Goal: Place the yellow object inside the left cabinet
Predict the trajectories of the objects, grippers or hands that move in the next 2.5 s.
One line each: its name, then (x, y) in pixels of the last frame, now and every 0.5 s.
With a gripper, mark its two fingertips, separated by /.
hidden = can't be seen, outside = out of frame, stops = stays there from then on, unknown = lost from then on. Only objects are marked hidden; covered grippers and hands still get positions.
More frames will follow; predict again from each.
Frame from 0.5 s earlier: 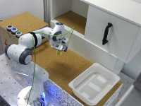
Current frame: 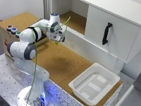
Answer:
small yellow object: (57, 43) (61, 33) (66, 26) (70, 25) stops
gripper: (59, 41)/(56, 40) (63, 31)/(60, 30) (68, 24)/(66, 23) (72, 23)/(69, 22) (72, 24)/(68, 22) (68, 27)/(62, 25)

